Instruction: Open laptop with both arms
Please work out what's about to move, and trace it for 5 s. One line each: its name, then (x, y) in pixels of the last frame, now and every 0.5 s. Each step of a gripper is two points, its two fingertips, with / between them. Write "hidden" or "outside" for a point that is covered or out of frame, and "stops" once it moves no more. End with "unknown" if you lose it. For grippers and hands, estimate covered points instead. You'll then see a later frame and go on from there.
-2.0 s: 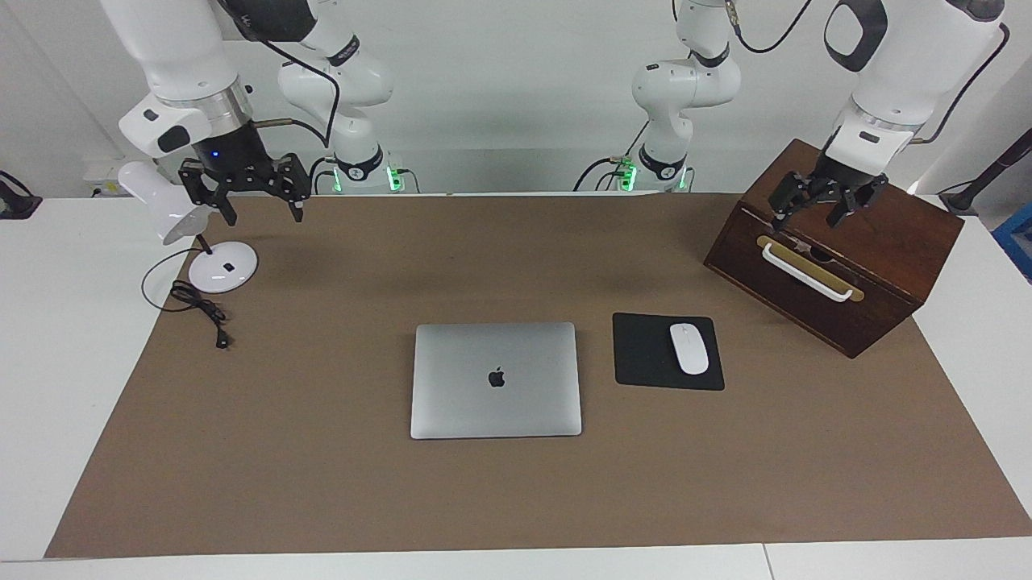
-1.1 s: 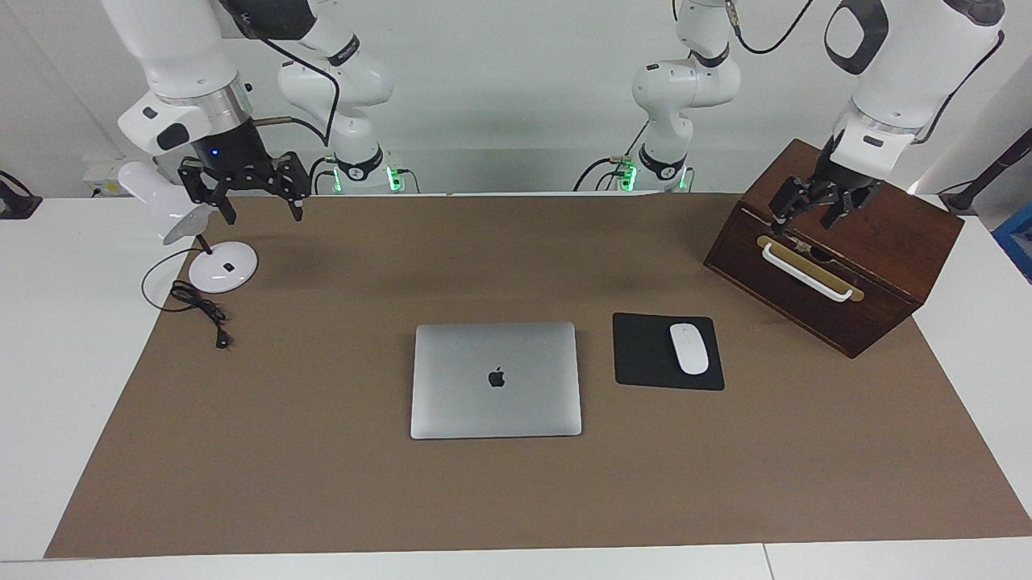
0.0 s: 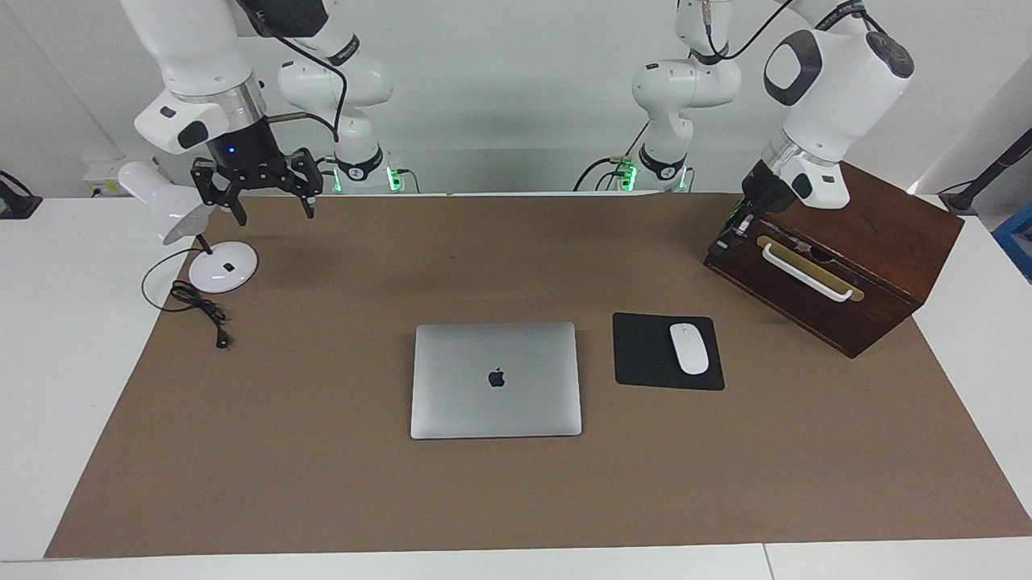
robot's left gripper: (714, 252)/(715, 252) (658, 276)/(658, 276) (637, 297)/(636, 296) (621, 311)/(621, 311) (601, 325)/(600, 325) (586, 327)/(586, 327) (572, 334)/(572, 333) (568, 340)/(567, 340) (565, 343)/(565, 342) stops
robot's right gripper: (246, 221)/(309, 214) (257, 231)/(320, 213) (288, 243)/(339, 218) (325, 256)/(359, 231) (366, 257)/(389, 232) (405, 269)/(421, 244) (442, 287)/(455, 263) (464, 302)/(476, 279) (482, 313)/(492, 291) (486, 316)/(493, 295) (492, 325)/(497, 306)

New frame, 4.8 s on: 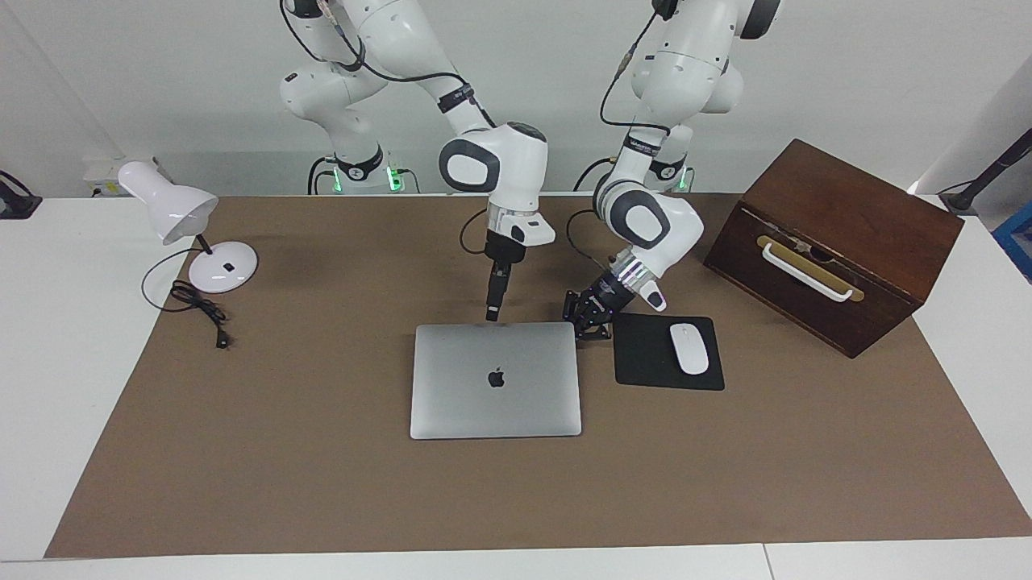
robot's right gripper: (492, 320)/(497, 299) (491, 329)/(497, 309) (483, 339)/(491, 319) (485, 340)/(493, 321) (487, 345)/(494, 326) (485, 350)/(492, 331) (487, 351)/(494, 333) (486, 355)/(495, 338) (480, 361)/(491, 344) (481, 362)/(491, 347) (479, 369)/(491, 354)

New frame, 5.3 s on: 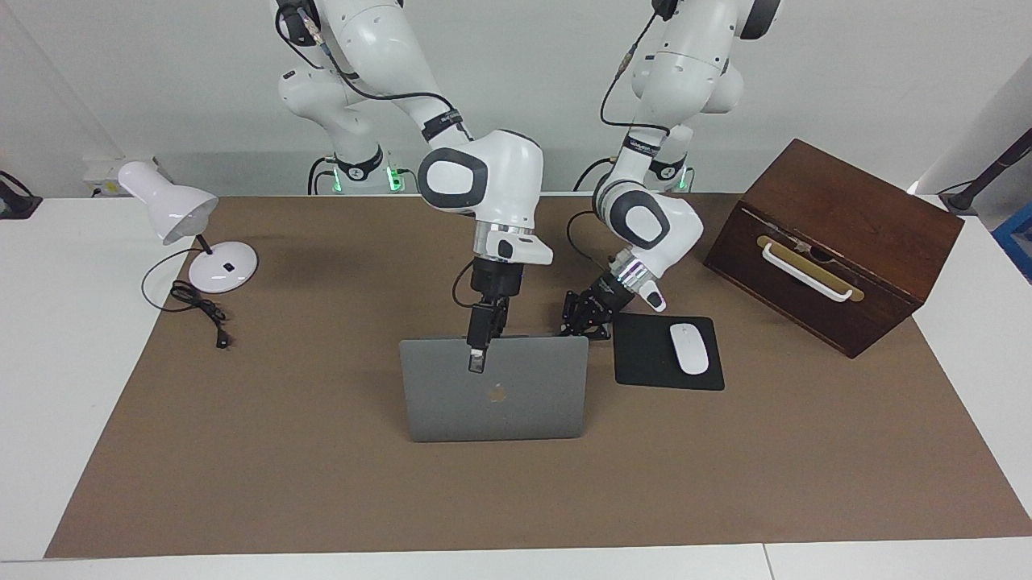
robot's left gripper: (559, 346)/(559, 346) (559, 346)/(559, 346) (559, 346)/(559, 346) (559, 346)/(559, 346) (559, 346)/(559, 346) (559, 346)/(559, 346) (559, 346)/(559, 346) (557, 347)/(557, 347) (562, 353)/(562, 353) (588, 357)/(588, 357) (626, 362)/(625, 362)
robot's right gripper: (476, 370)/(489, 356) (474, 374)/(488, 361) (469, 382)/(485, 368) (460, 388)/(478, 375) (451, 401)/(472, 388) (449, 409)/(471, 395) (418, 388)/(452, 376) (394, 348)/(440, 338) (371, 302)/(428, 292) (334, 256)/(400, 250) (303, 233)/(372, 233)

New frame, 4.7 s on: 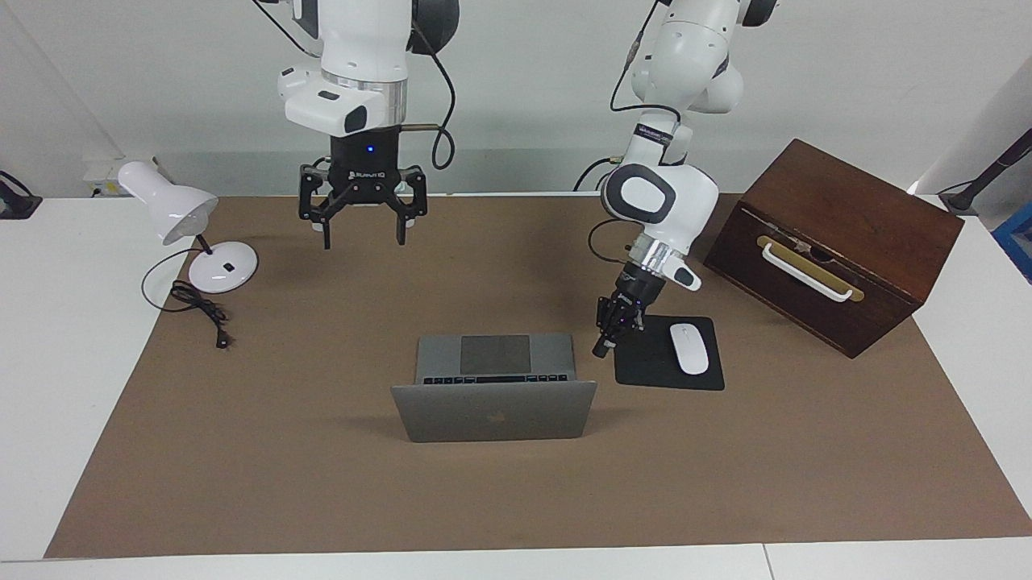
robot's left gripper: (600, 357)/(600, 357) (656, 372)/(656, 372) (711, 386)/(711, 386) (729, 394)/(728, 394) (751, 396)/(751, 396) (759, 381)/(760, 381) (765, 332)/(766, 332) (771, 267)/(771, 267) (759, 236)/(759, 236) (761, 257)/(762, 257) (756, 258)/(758, 257)
robot's right gripper: (328, 245)/(396, 242) (274, 223)/(344, 225) (253, 208)/(320, 211) (216, 205)/(279, 211) (221, 213)/(281, 220) (225, 219)/(284, 226) (224, 223)/(283, 230) (219, 224)/(279, 231) (210, 209)/(272, 210) stops

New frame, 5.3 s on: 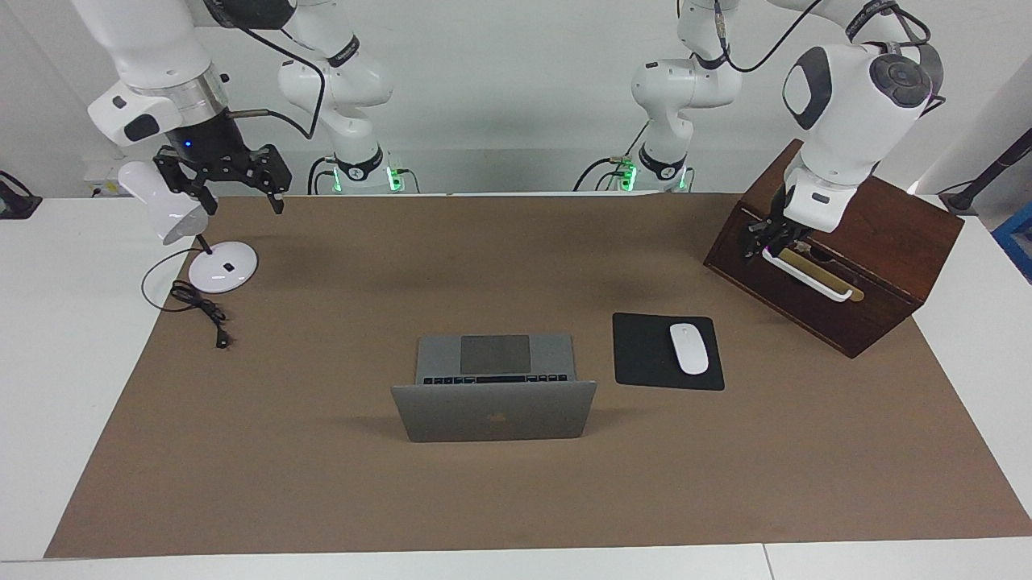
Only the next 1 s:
robot's left gripper: (748, 260)/(771, 253) (755, 247)/(799, 235) (758, 229)/(806, 220)

